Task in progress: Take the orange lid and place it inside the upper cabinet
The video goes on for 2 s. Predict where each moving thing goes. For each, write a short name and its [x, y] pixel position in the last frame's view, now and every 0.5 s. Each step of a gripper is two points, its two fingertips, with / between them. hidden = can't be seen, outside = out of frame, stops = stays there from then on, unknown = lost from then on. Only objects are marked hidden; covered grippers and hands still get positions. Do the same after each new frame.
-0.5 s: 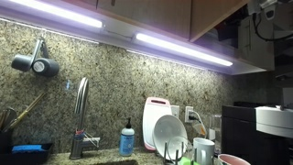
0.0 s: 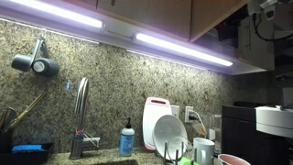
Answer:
gripper: [219, 24]/[218, 22] [220, 26]/[219, 17] [222, 26]/[220, 11] stops

